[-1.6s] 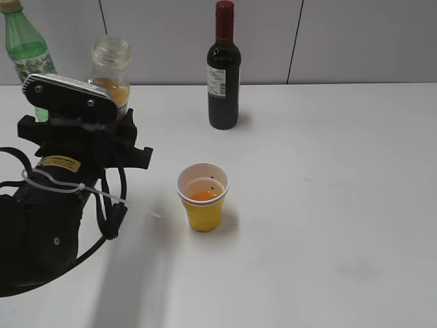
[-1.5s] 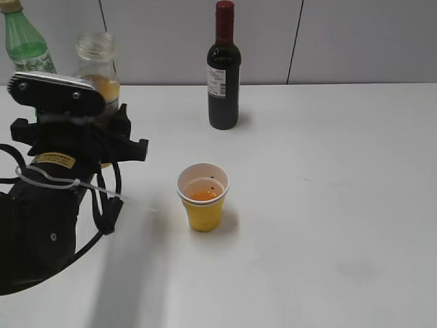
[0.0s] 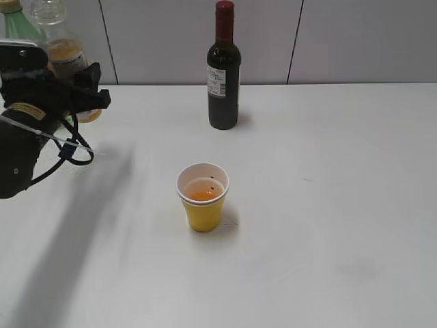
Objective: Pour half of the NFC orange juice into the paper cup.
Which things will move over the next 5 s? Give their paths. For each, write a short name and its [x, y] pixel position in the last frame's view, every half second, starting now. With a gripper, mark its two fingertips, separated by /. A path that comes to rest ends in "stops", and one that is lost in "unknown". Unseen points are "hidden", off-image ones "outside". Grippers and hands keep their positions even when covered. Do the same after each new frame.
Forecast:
clear NFC orange juice bottle: [67, 66] [99, 75] [111, 100] [108, 104] [102, 113] stops
robot's left gripper: [66, 66]/[95, 68] [98, 77]/[123, 80] [109, 101]/[133, 103] [107, 103]/[131, 106] [93, 104]/[126, 108] [82, 110]/[118, 115] [60, 118]/[98, 124] [23, 83]/[64, 86] outside/[31, 63] outside/[18, 48] outside/[16, 54]

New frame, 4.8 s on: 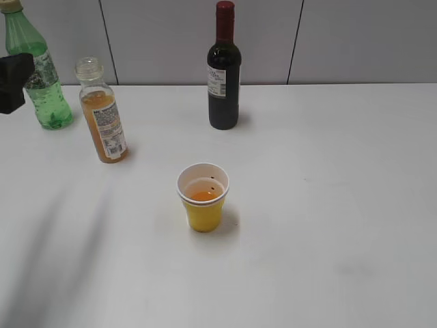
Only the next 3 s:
robot's left gripper: outside/[26, 60] outside outside outside stops

